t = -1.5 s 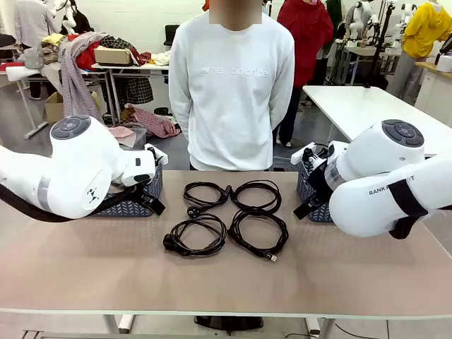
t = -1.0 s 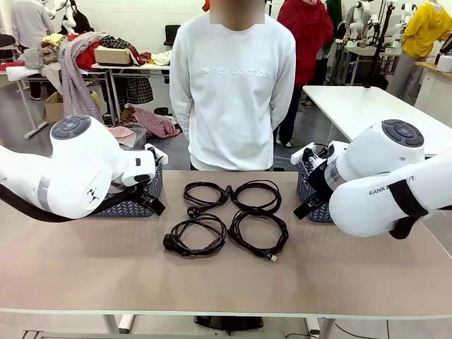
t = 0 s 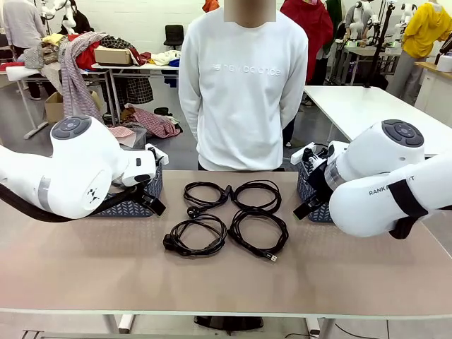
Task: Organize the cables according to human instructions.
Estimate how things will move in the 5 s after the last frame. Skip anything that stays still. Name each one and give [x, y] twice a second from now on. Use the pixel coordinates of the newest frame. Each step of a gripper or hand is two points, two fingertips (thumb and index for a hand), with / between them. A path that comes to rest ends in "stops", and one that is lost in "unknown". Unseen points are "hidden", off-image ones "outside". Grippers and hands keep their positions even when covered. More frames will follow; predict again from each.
hand on the left: outside outside outside outside outside outside outside [199, 173]/[194, 180] [198, 167]/[193, 174] [137, 131]/[128, 137] [139, 154]/[130, 169]
robot's left gripper: [160, 214]/[139, 200] [159, 199]/[140, 182] [143, 189]/[130, 172] [129, 184]/[119, 168] [119, 185]/[110, 171] stops
robot's right gripper: [318, 201]/[297, 216] [317, 191]/[298, 206] [336, 177]/[322, 191] [346, 170]/[334, 183] [354, 168]/[344, 180] stops

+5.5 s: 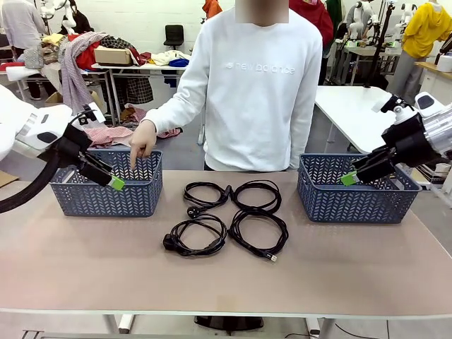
hand on the left: [141, 153]/[132, 170] [143, 152]/[134, 169] [145, 151]/[136, 167] [147, 150]/[138, 166] stops
robot's left gripper: [120, 186]/[110, 171] [140, 195]/[134, 175] [172, 220]/[175, 196] [178, 236]/[185, 211] [179, 236]/[186, 212] [182, 239]/[188, 214] [185, 252]/[191, 226] [188, 262]/[194, 237] [190, 265]/[195, 239] [189, 268]/[196, 243] [193, 265]/[197, 251]

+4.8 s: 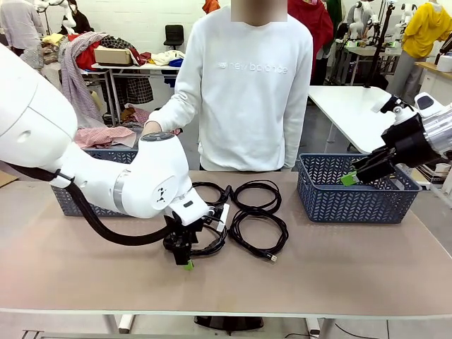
coiled black power cable: [196, 235] [196, 238] [194, 235] [193, 214] [182, 178] [169, 155] [162, 150] [163, 152] [133, 148] [126, 153] [121, 160]
hand on the left: [149, 152]/[141, 168] [150, 151]/[142, 167] [174, 134]/[169, 145] [200, 138]/[197, 147] outside outside outside outside outside outside outside
robot's left gripper: [192, 267]/[197, 248] [194, 261]/[196, 255] [193, 259]/[194, 254] [192, 235]/[193, 231] [185, 190]/[186, 186] [168, 165]/[168, 161] [165, 162]/[165, 159] [165, 164]/[165, 161] [135, 159]/[135, 156] [118, 167]/[119, 163] [122, 170]/[123, 167]

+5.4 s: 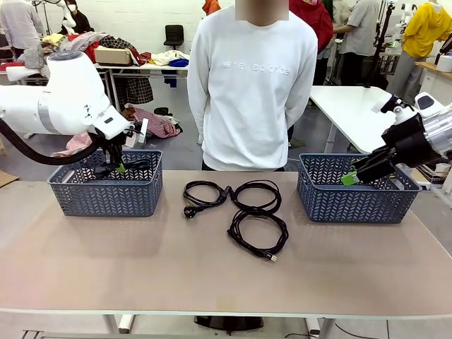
coiled black power cable: [121, 168] [123, 180] [121, 194] stops
robot's left gripper: [121, 173]/[122, 165] [118, 177]/[121, 159] [112, 171]/[117, 150] [108, 170]/[113, 151] [109, 171]/[114, 151] [116, 169]/[120, 150] [134, 175]/[134, 155] [141, 197]/[142, 176] stops

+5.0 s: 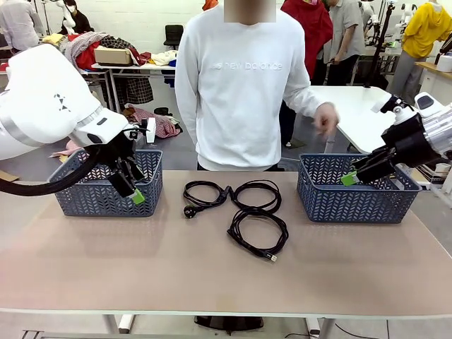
hand on the left: [319, 130]/[327, 138] [325, 134]/[337, 145] [331, 138]/[348, 151] stops
robot's right gripper: [354, 169]/[343, 181] [354, 169]/[343, 181] [354, 169]/[343, 181] [352, 170]/[341, 183] [326, 192]/[312, 206] [298, 208]/[284, 226] [288, 211]/[275, 230] [288, 211]/[275, 230] [276, 220]/[263, 239] [260, 231]/[247, 251] [256, 234]/[243, 254]

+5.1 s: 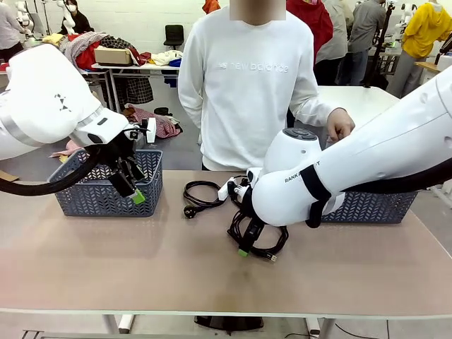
coiled black cable with silver connector: [258, 234] [258, 234] [258, 234] [258, 234] [254, 236] [260, 223] [280, 195] [308, 168] [329, 151] [332, 152] [334, 153]
hand on the left: [333, 139]/[348, 150] [333, 139]/[347, 150] [333, 139]/[347, 150] [328, 135]/[337, 144] [312, 141]/[319, 149] outside outside outside outside outside outside
robot's right gripper: [256, 235]/[242, 255] [256, 238]/[243, 258] [252, 243]/[243, 257] [248, 248]/[245, 253] [247, 251]/[245, 253] [249, 247]/[248, 250] [284, 211]/[284, 214] [313, 172]/[313, 175] [335, 165]/[336, 167] stops

